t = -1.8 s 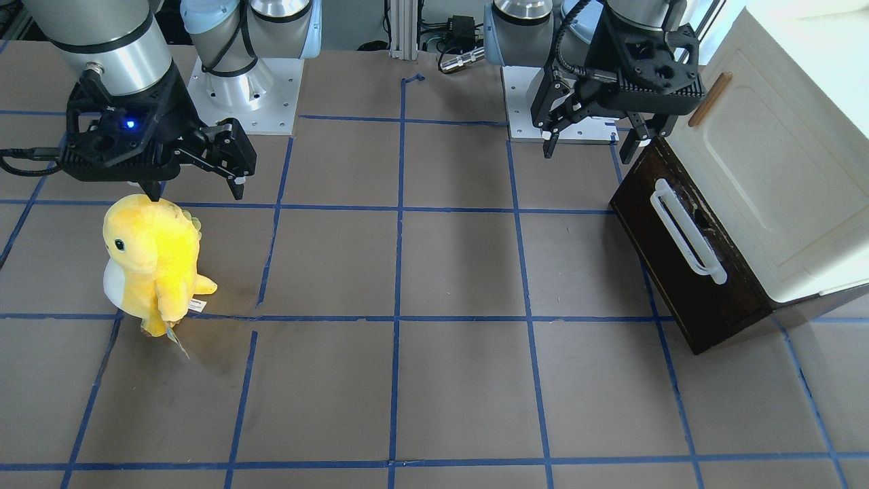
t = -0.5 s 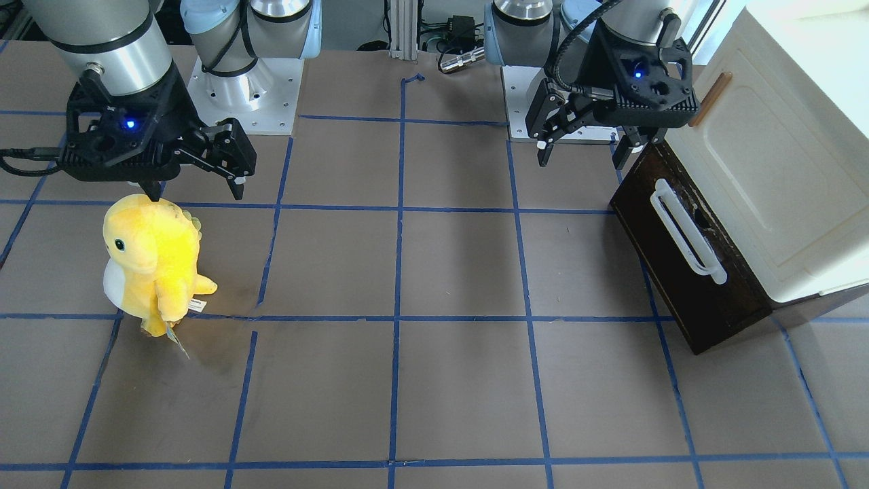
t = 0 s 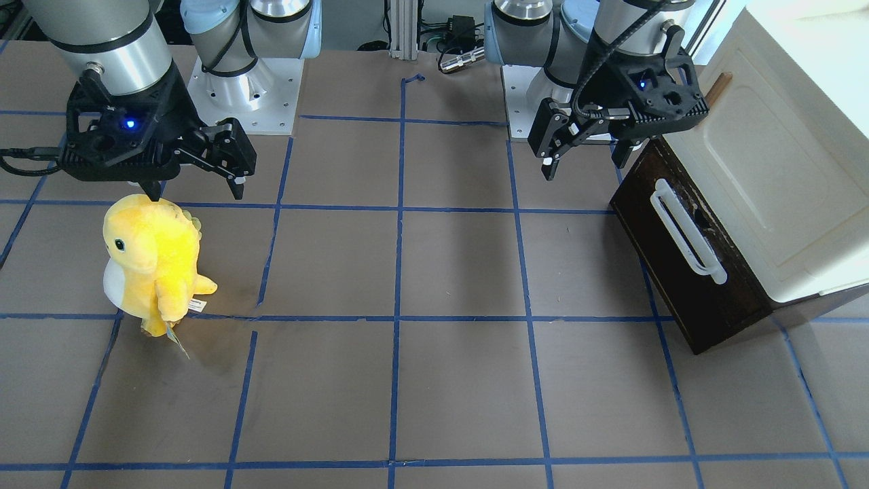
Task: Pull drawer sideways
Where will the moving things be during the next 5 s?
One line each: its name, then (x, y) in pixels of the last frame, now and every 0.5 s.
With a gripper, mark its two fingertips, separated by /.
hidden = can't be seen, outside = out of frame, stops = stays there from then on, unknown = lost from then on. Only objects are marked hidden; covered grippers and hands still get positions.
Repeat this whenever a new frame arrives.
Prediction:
robot's left gripper: (613, 164)/(549, 174) (599, 184)/(545, 212) (618, 194)/(568, 224) (645, 203)/(598, 230) (654, 213)/(611, 233) (669, 232)/(629, 247) (687, 234)/(648, 248) (699, 231)/(659, 243) (705, 234)/(669, 245) (704, 234)/(673, 245) (699, 236)/(677, 243)

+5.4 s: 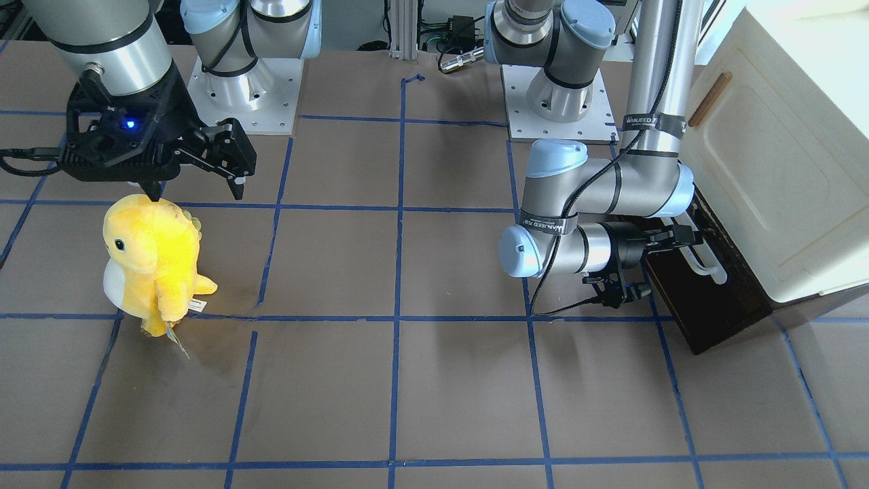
dark brown drawer with white handle: (739, 234) (739, 234) (739, 234) (739, 234) (737, 235) (735, 236) (731, 237) (720, 238) (708, 240) (698, 243) (688, 245)
robot's left gripper: (699, 236)/(677, 243) (698, 236)/(679, 242) (696, 237)/(681, 242) (695, 238)/(683, 242) (694, 240)/(683, 244) (692, 242)/(681, 245) (686, 244)/(675, 248) (675, 245)/(664, 249) (657, 249)/(645, 253) (650, 251)/(638, 255) (638, 252)/(627, 256)

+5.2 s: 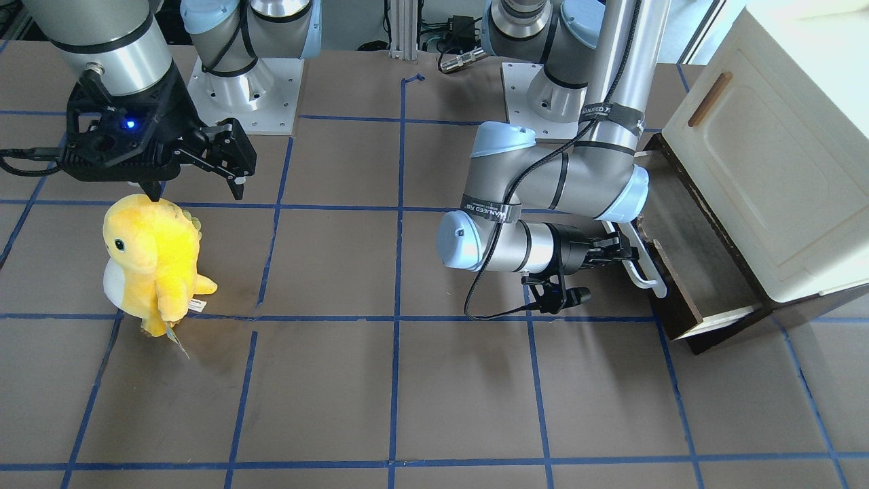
robot's left gripper: (636, 253)/(624, 257) (631, 254)/(619, 257) (631, 253)/(618, 258) (642, 247)/(600, 261) (645, 250)/(601, 263) (628, 241)/(572, 259) (624, 195)/(558, 213) (621, 161)/(552, 171) (618, 156)/(549, 154) (629, 158)/(559, 151) (646, 163)/(576, 158)

